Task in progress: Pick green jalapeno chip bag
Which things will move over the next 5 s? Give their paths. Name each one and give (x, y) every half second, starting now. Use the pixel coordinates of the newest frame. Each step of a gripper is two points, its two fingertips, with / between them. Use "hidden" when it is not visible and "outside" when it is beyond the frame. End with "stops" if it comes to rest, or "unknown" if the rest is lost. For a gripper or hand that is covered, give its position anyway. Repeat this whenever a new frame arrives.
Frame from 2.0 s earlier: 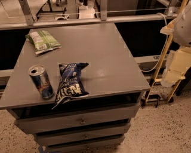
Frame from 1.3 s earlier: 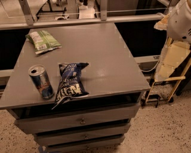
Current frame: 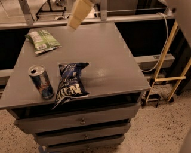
robot gripper with yellow fingers: (70, 30)/(77, 4) (61, 34)/(73, 8) (53, 37)/(68, 12) (49, 41)/(68, 17) (57, 46)/(75, 27) (53, 42)/(74, 27) (44, 35)/(66, 23) (43, 41)/(64, 27) (41, 47)/(62, 30) (40, 48)/(60, 31) (36, 50)/(54, 32)

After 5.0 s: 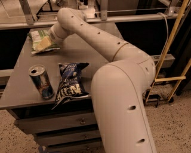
green jalapeno chip bag: (43, 41) (44, 38) (44, 37) (44, 36) stops
robot gripper with yellow fingers: (36, 50)/(54, 32) (40, 49)/(53, 34) (42, 48)/(53, 35) (47, 46)/(52, 38) (49, 45)/(52, 39) stops

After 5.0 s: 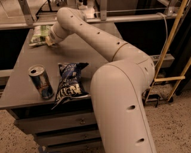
robot gripper with yellow fingers: (49, 45)/(52, 39) (49, 45)/(52, 39) (49, 45)/(52, 39) (49, 45)/(52, 39) (44, 47)/(52, 37) (38, 50)/(52, 34) (32, 48)/(50, 30) (33, 45)/(51, 28) (36, 46)/(51, 29) (40, 45)/(52, 32) (45, 44)/(51, 36)

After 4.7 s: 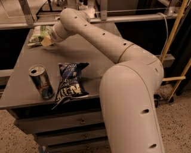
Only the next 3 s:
green jalapeno chip bag: (41, 36) (40, 36) (38, 36) (34, 34) (28, 29) (31, 22) (35, 16)
robot gripper with yellow fingers: (43, 45)/(52, 34) (46, 43)/(51, 36) (44, 41)/(48, 36) (40, 35)/(43, 31) (33, 22)/(37, 19) (35, 12)/(39, 9) (40, 6)/(44, 3)

